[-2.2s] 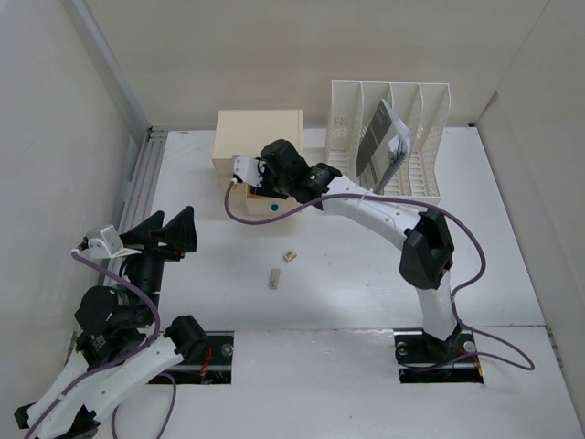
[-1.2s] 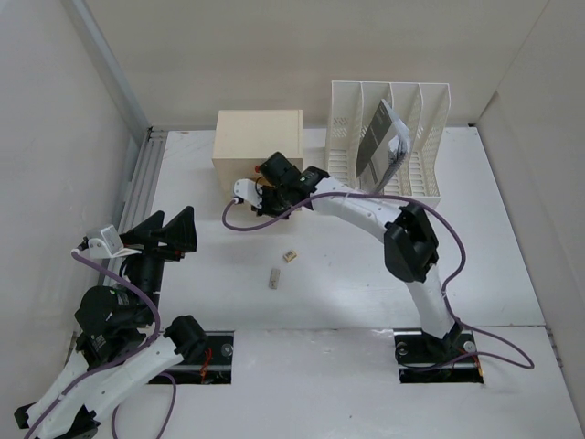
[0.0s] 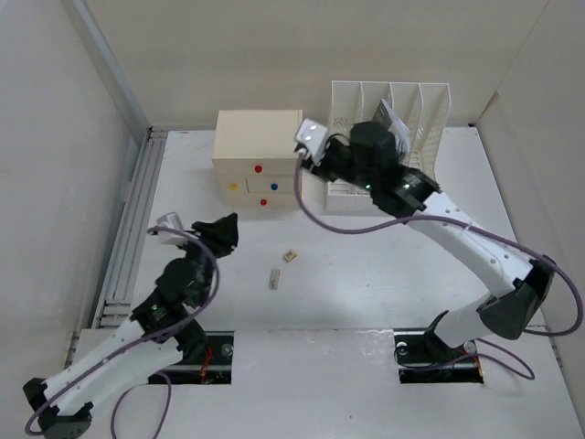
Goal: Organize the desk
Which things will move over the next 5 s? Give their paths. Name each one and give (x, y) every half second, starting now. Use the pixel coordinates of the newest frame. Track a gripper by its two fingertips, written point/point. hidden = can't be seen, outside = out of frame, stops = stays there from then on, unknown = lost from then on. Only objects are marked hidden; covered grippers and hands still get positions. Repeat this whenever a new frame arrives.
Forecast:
robot's left gripper: (225, 216)/(233, 213) (239, 217)/(249, 208) (254, 224)/(259, 211) (259, 214)/(262, 205) (260, 211)/(262, 202) (262, 208)/(264, 200) (262, 203)/(263, 200) (261, 215)/(262, 212) (261, 241)/(262, 239) (260, 241)/(270, 230) (264, 188)/(268, 188)
robot's right gripper: (304, 157)/(309, 146) (336, 157)/(353, 127) (337, 160)/(349, 137) (336, 160)/(347, 138) (335, 163)/(345, 141) (334, 164)/(344, 143) (334, 165)/(343, 143) (334, 166)/(342, 144) (333, 168)/(341, 145) (331, 169)/(338, 149) (316, 204)/(316, 188)

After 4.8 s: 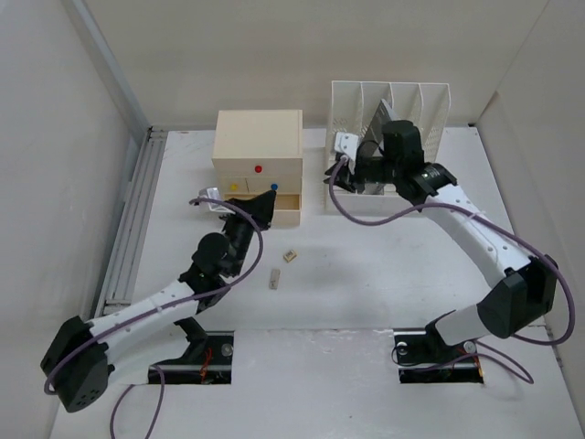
small tan eraser: (290, 256) hidden hidden hidden hidden hidden hidden hidden hidden (282, 207) (282, 207)
robot's left gripper: (271, 190)/(272, 190) (262, 211)/(275, 212) (234, 236)/(252, 239) (252, 249)/(269, 253) (253, 251)/(270, 255) (258, 252)/(271, 256) (263, 252)/(276, 256) (263, 251)/(280, 254) (266, 261)/(282, 262) (267, 278)/(282, 279) (276, 276)/(278, 276)
robot's right gripper: (323, 181)/(324, 174) (303, 239)/(297, 222) (295, 259)/(289, 245) (292, 263)/(288, 250) (288, 256)/(287, 252) (280, 235)/(280, 230) (285, 206)/(286, 200) (288, 206)/(292, 194) (282, 207)/(286, 197) (298, 174)/(302, 163) (304, 173)/(308, 162)

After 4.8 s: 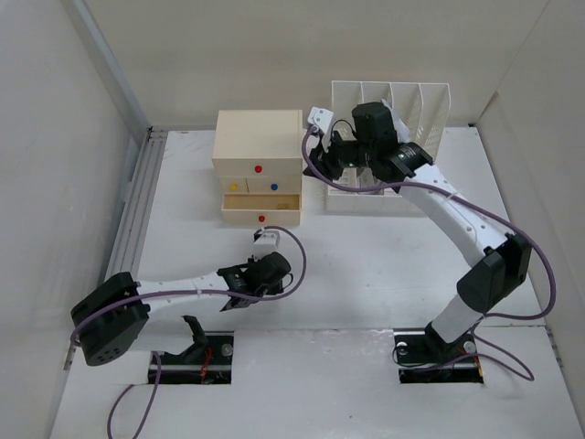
robot's left gripper: (273, 278)/(279, 279) (281, 262)/(284, 262) (271, 266)/(286, 267) (271, 276)/(282, 277) (274, 276)/(283, 277) (279, 274)/(285, 274) (273, 219)/(278, 218) (277, 196)/(282, 195) (276, 193)/(285, 193) (275, 193)/(277, 193) (271, 198)/(273, 198)
robot's right gripper: (303, 172)/(307, 161) (309, 169)/(313, 157) (312, 167)/(316, 155) (314, 168)/(318, 157) (313, 169)/(317, 158) (315, 168)/(318, 157) (318, 168)/(322, 157) (318, 168)/(322, 157) (318, 169)/(321, 158) (318, 168)/(321, 159) (315, 177)/(315, 177)

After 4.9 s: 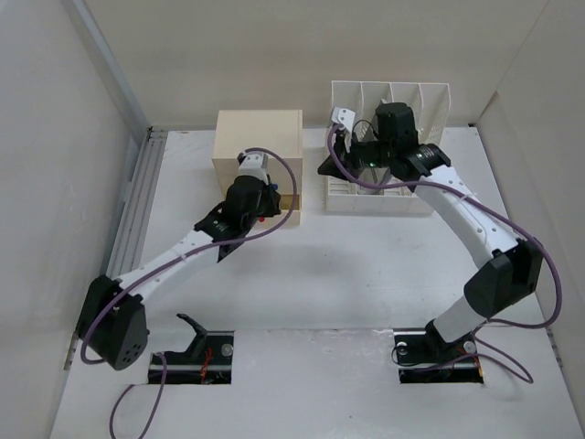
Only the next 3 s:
robot's left gripper: (276, 195)/(278, 195) (226, 189)/(228, 189) (207, 193)/(209, 192) (208, 194)/(210, 194) (209, 194)/(211, 194) (207, 195)/(212, 193) (178, 197)/(211, 187)
robot's right gripper: (317, 171)/(317, 171) (279, 218)/(279, 218) (279, 213)/(279, 213) (282, 214)/(282, 214) (277, 200)/(277, 200) (271, 209)/(271, 209) (290, 223)/(287, 188)

